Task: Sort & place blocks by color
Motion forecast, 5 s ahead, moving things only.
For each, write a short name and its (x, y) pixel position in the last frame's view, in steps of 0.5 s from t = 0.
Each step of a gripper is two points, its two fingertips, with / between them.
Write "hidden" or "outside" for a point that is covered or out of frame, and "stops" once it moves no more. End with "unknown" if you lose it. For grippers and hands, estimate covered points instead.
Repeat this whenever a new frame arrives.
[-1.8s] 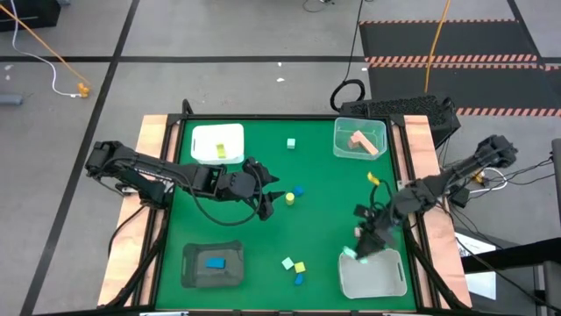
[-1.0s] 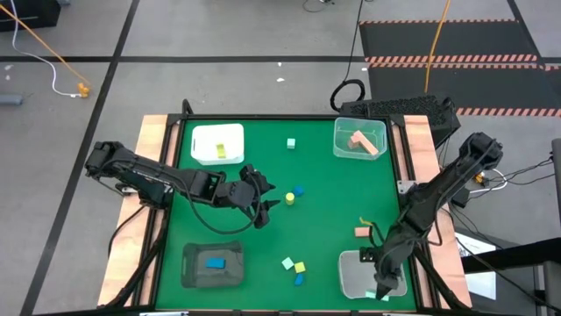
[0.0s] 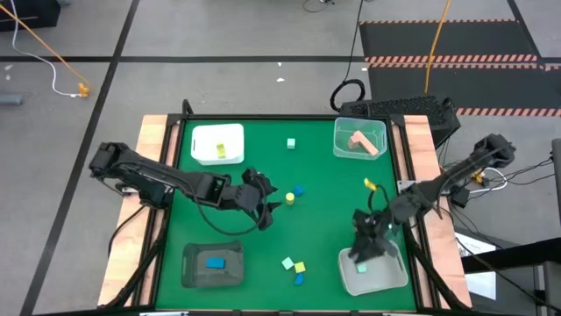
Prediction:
yellow cylinder block: (289, 198) hidden hidden hidden hidden hidden (274, 135) (254, 113) hidden hidden hidden
robot's left gripper: (278, 190)/(283, 203) (288, 195)/(293, 207) (293, 188)/(298, 199) (289, 188)/(295, 199) (289, 194)/(292, 200) (286, 158)/(291, 163) (280, 129)/(286, 134) (249, 108)/(256, 112) (218, 125)/(225, 127) (214, 127)/(221, 128) (214, 130)/(226, 132)
robot's right gripper: (355, 261)/(349, 255) (325, 197)/(325, 187) (326, 188)/(328, 179) (326, 189)/(328, 179) (327, 189)/(328, 178) (327, 162)/(332, 153) (329, 140)/(336, 133) (333, 130)/(340, 124) (328, 133)/(335, 128) (320, 145)/(326, 139) (311, 163)/(314, 155)

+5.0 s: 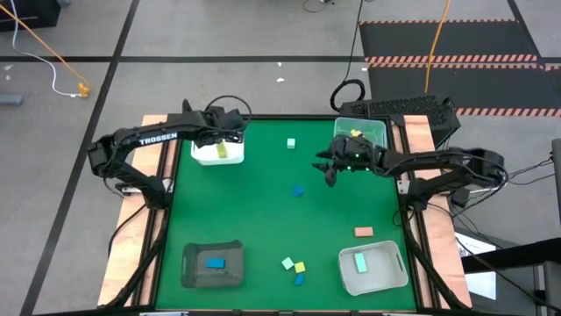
blue triangular block: (298, 190) (298, 190) (298, 190) (294, 190) (289, 195) (288, 197) stops
robot's left gripper: (214, 130)/(226, 132) (221, 137)/(231, 138) (224, 141)/(234, 143) (226, 145)/(236, 147) (226, 145)/(236, 147) (226, 145)/(236, 147) (226, 145)/(236, 147) (227, 146)/(237, 149) (228, 149)/(238, 151) stops
robot's right gripper: (311, 163)/(314, 155) (298, 185)/(297, 175) (297, 199)/(294, 189) (291, 199)/(288, 189) (292, 198)/(290, 188) (290, 202)/(288, 192) (285, 202)/(283, 191) (283, 200)/(283, 194) (284, 199)/(284, 198) (285, 200)/(286, 193) (291, 199)/(289, 191)

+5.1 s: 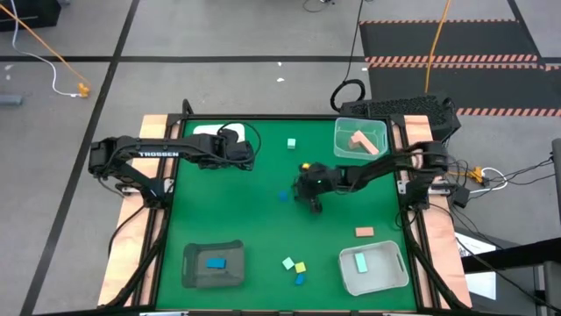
blue triangular block: (284, 196) (284, 196) (284, 196) (284, 195) (283, 194) (280, 195) (284, 188) (289, 166) (292, 150) (293, 143) (292, 142)
robot's left gripper: (229, 151)/(239, 154) (229, 150)/(239, 153) (228, 145)/(237, 151) (227, 142)/(235, 149) (227, 142)/(235, 149) (227, 143)/(236, 149) (233, 152)/(240, 159) (273, 168)/(276, 179) (277, 140)/(284, 151) (282, 141)/(289, 152) (283, 134)/(290, 145)
robot's right gripper: (292, 196)/(290, 187) (287, 184)/(292, 178) (276, 198)/(283, 190) (278, 195)/(288, 186) (280, 198)/(287, 191) (284, 199)/(286, 196) (279, 191)/(281, 188) (289, 162)/(290, 160) (295, 146)/(297, 144) (292, 142)/(294, 140) (292, 140)/(293, 139)

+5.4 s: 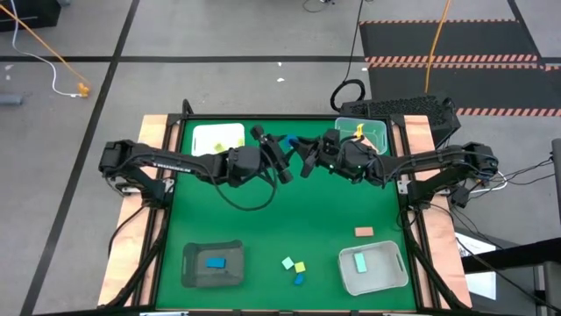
blue triangular block: (292, 140) (292, 139) (292, 136) (291, 136) (290, 138) (290, 139) (291, 141) (291, 142) (292, 144) (294, 148) (296, 152)
robot's left gripper: (291, 134)/(297, 146) (289, 132)/(296, 143) (287, 132)/(292, 139) (290, 137)/(293, 142) (288, 135)/(296, 147) (289, 137)/(294, 146) (290, 139)/(295, 147) (290, 140)/(296, 149) (290, 141)/(296, 150) (292, 146)/(295, 152) (295, 151)/(297, 156)
robot's right gripper: (291, 140)/(293, 138) (292, 138)/(294, 136) (292, 137)/(294, 135) (293, 138)/(294, 136) (293, 141)/(293, 140) (293, 141)/(293, 141) (291, 145)/(292, 143) (290, 147)/(292, 145) (289, 150)/(291, 148) (290, 153)/(292, 150) (288, 158)/(292, 151)

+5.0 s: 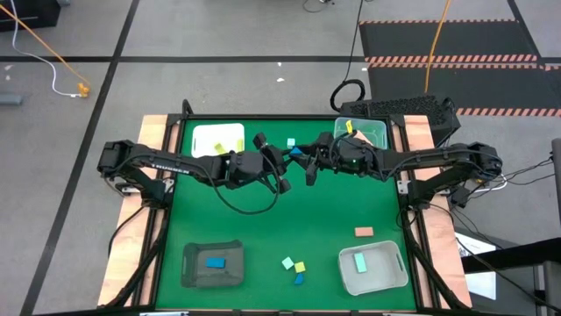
blue triangular block: (296, 152) (299, 155) (303, 158) (305, 162) (305, 167) (281, 210) (254, 235) (228, 253) (212, 263) hidden (209, 281)
robot's left gripper: (295, 151)/(297, 156) (296, 150)/(299, 155) (297, 154)/(298, 155) (299, 164)/(299, 164) (299, 166)/(300, 166) (278, 206)/(278, 206) (222, 253)/(222, 253) (211, 266)/(211, 266) (209, 267)/(212, 273) (238, 260)/(242, 270) (262, 246)/(265, 255)
robot's right gripper: (288, 158)/(292, 151) (288, 159)/(291, 153) (289, 157)/(293, 148) (304, 136)/(309, 128) (313, 139)/(319, 131) (327, 150)/(333, 142) (315, 191)/(317, 182) (312, 221)/(312, 213) (315, 228)/(315, 219) (311, 227)/(311, 217) (293, 241)/(291, 228)

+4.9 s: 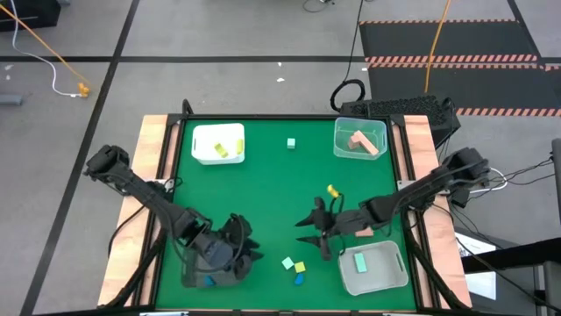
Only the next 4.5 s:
mint cube: (288, 263) (288, 263) (288, 263) (287, 261) (290, 253) (322, 241) (360, 256) hidden hidden hidden
robot's left gripper: (260, 247)/(264, 256) (258, 255)/(261, 265) (254, 262)/(257, 271) (254, 262)/(257, 271) (256, 258)/(259, 268) (276, 249)/(277, 261) (289, 244)/(291, 256) (293, 258)/(293, 269) stops
robot's right gripper: (296, 238)/(295, 225) (290, 265)/(286, 253) (286, 270)/(282, 259) (287, 265)/(284, 256) (286, 259)/(284, 251) (323, 243)/(323, 235) (365, 264)/(366, 256) (370, 264)/(372, 249) stops

